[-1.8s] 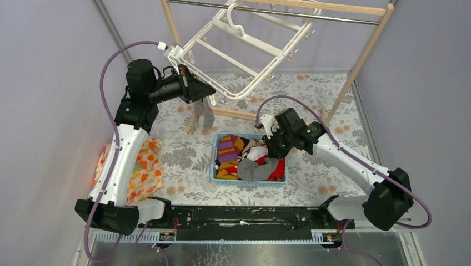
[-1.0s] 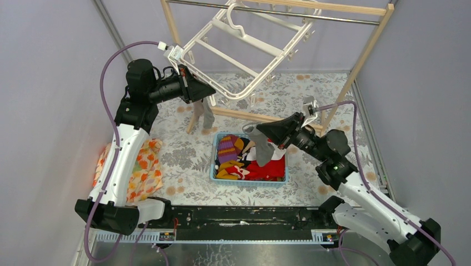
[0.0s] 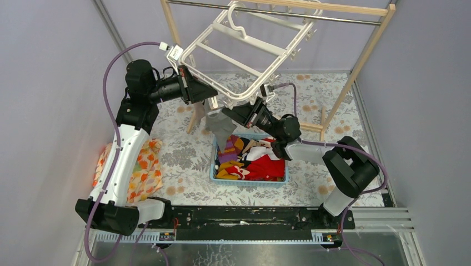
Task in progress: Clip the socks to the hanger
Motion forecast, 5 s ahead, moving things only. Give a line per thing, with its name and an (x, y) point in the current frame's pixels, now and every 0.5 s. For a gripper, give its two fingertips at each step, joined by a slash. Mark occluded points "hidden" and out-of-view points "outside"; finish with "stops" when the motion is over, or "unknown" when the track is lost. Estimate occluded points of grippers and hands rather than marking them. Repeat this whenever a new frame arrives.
plain grey sock: (221, 126) (219, 124) (220, 123) (222, 122) (226, 122) (215, 118) (218, 114) (214, 117) (212, 113) stops
robot's left gripper: (218, 91)/(218, 91) (218, 93)/(218, 93) (218, 93)/(218, 93) (219, 94)/(219, 94) (219, 94)/(219, 94) (215, 94)/(220, 100) (208, 105)/(215, 115) (217, 119)/(222, 125) (216, 119)/(216, 119) stops
robot's right gripper: (222, 109)/(222, 109) (219, 104)/(219, 104) (219, 104)/(219, 104) (220, 102)/(220, 102) (223, 101)/(223, 101) (222, 103)/(222, 103) (222, 101)/(222, 101) (216, 102)/(216, 102) (222, 110)/(220, 108) (233, 113)/(238, 105) (236, 104)/(242, 98)

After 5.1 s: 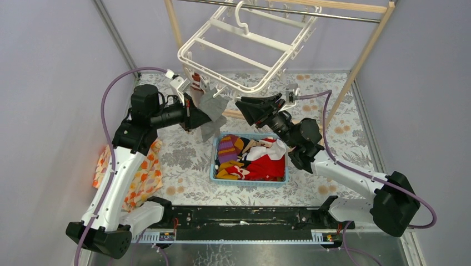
beige sock with red stripes: (197, 101) (195, 98) (196, 98) (194, 97) (198, 96) (194, 92) (193, 90) (189, 91) (192, 91) (193, 96) (193, 92)
robot's left gripper: (213, 117)/(213, 117) (212, 117)/(212, 117) (212, 116)/(212, 116) (211, 117)/(211, 117) (200, 109)/(212, 117) (206, 108)/(215, 119) (216, 95)/(221, 100) (219, 91)/(220, 94) stops
robot's right gripper: (237, 101)/(241, 97) (234, 98)/(240, 92) (231, 99)/(239, 92) (227, 96)/(232, 90) (228, 97)/(229, 95) (219, 104)/(221, 102) (217, 103)/(218, 101) (213, 103)/(213, 102) (210, 104)/(211, 103) stops

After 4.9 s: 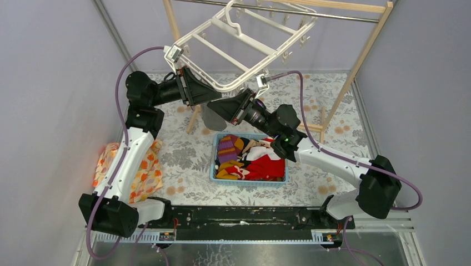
white sock with black stripes: (263, 153) (263, 153) (263, 153) (263, 153) (263, 153) (263, 153) (265, 146) (278, 130) (265, 148) (243, 167) (243, 168)
robot's right gripper: (208, 104)/(209, 103) (208, 108)/(214, 103) (244, 129)/(259, 126) (254, 147)/(269, 145) (273, 142)/(287, 143) (282, 147)/(285, 147) (282, 126)/(282, 126) (282, 107)/(282, 107) (251, 136)/(251, 136) (234, 162)/(251, 158) (267, 171)/(277, 180)

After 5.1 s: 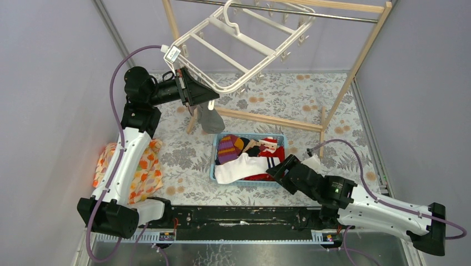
white sock with black stripes: (244, 168) (244, 168) (244, 168) (244, 167) (242, 165) (235, 147) (215, 144) (213, 131) (213, 133) stops
robot's right gripper: (268, 171)/(278, 179) (271, 166)/(278, 175) (277, 159)/(282, 167) (277, 158)/(279, 161) (275, 142)/(275, 142) (227, 132)/(227, 132) (217, 121)/(217, 121) (218, 111)/(218, 111) (217, 111)/(217, 111) (217, 110)/(217, 110) (217, 107)/(217, 107)

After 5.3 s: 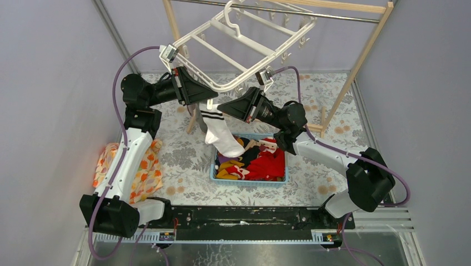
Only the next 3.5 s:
plain grey sock: (207, 118) (207, 118) (216, 115) (222, 117) (227, 119) (234, 118) (241, 116) (243, 114)
white sock with black stripes: (219, 133) (228, 129) (232, 121) (240, 119) (246, 123) (254, 121) (261, 117) (264, 114)
beige sock with red stripes: (193, 94) (193, 94) (193, 90) (196, 93) (196, 102) (200, 105) (205, 107) (205, 112)
grey sock with dark stripes: (202, 104) (202, 104) (205, 101) (210, 102) (211, 106) (217, 108) (223, 109) (225, 109)
robot's left gripper: (217, 92)/(217, 92) (217, 92)/(217, 93) (207, 90)/(210, 96) (182, 114)/(196, 119) (177, 137)/(193, 140) (174, 129)/(191, 132) (172, 126)/(190, 127) (171, 125)/(189, 127)
robot's right gripper: (218, 106)/(218, 106) (219, 102)/(219, 102) (225, 102)/(226, 101) (254, 124)/(269, 122) (305, 139)/(328, 144) (323, 137)/(343, 146) (313, 126)/(333, 130) (312, 128)/(331, 132)

